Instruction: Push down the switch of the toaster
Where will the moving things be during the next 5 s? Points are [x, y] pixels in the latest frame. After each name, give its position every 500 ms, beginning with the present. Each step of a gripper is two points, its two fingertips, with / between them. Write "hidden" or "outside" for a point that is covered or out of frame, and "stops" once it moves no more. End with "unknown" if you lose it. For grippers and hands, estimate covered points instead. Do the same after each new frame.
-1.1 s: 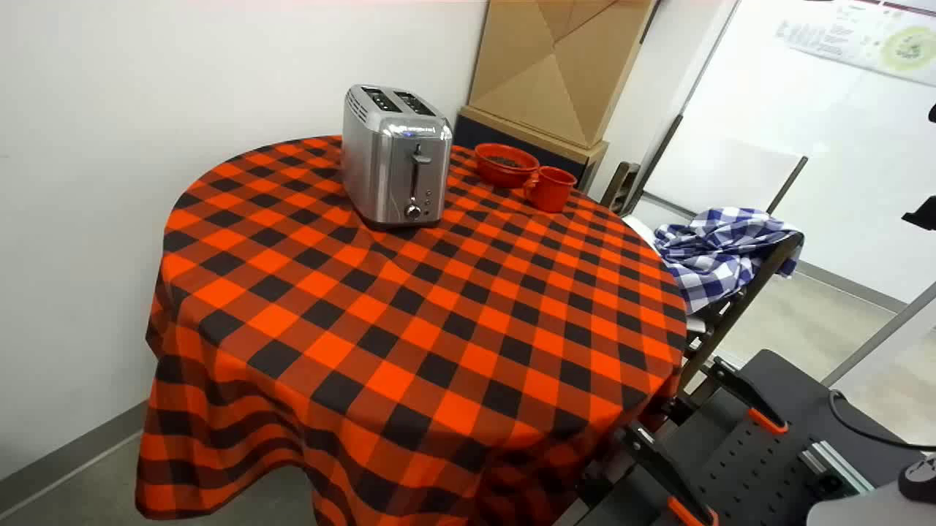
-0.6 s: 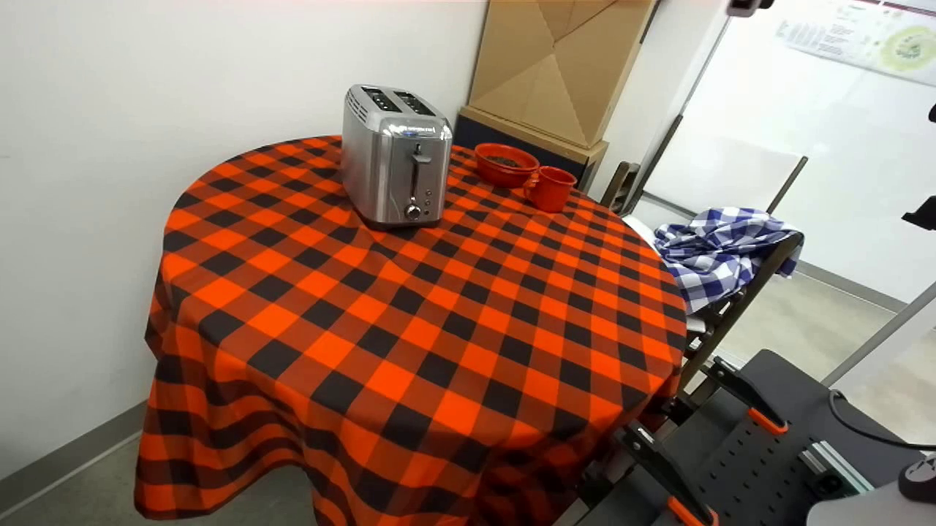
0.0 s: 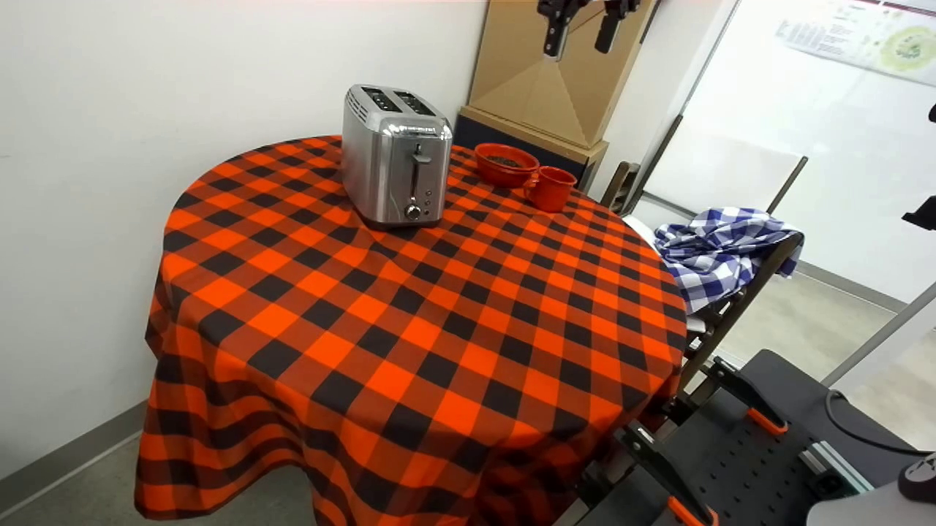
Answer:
toaster lever: [421, 158] [421, 158] [421, 158] [421, 158] [421, 158] [420, 165] [418, 185] [417, 196] stops
gripper: [598, 50]/[552, 59] [518, 81]/[475, 88] [471, 112]/[457, 115] [450, 135]/[449, 135] [430, 144]/[430, 144] [423, 155]/[423, 155] [419, 181]/[419, 182] [416, 191]/[415, 191] [419, 187]/[396, 198] [434, 158]/[387, 173] [535, 168]/[492, 191]

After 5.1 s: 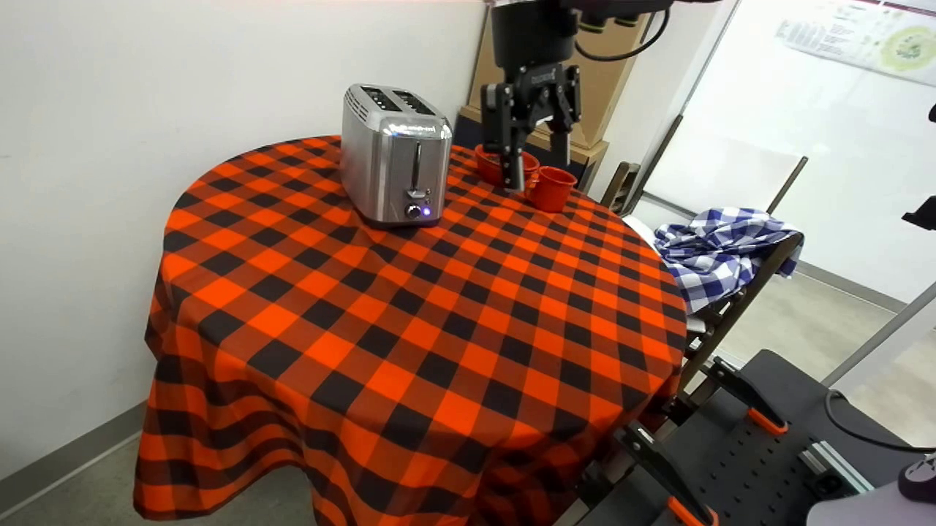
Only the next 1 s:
gripper: [555, 166]/[513, 190] [640, 139]/[604, 169] [641, 142]/[605, 173]

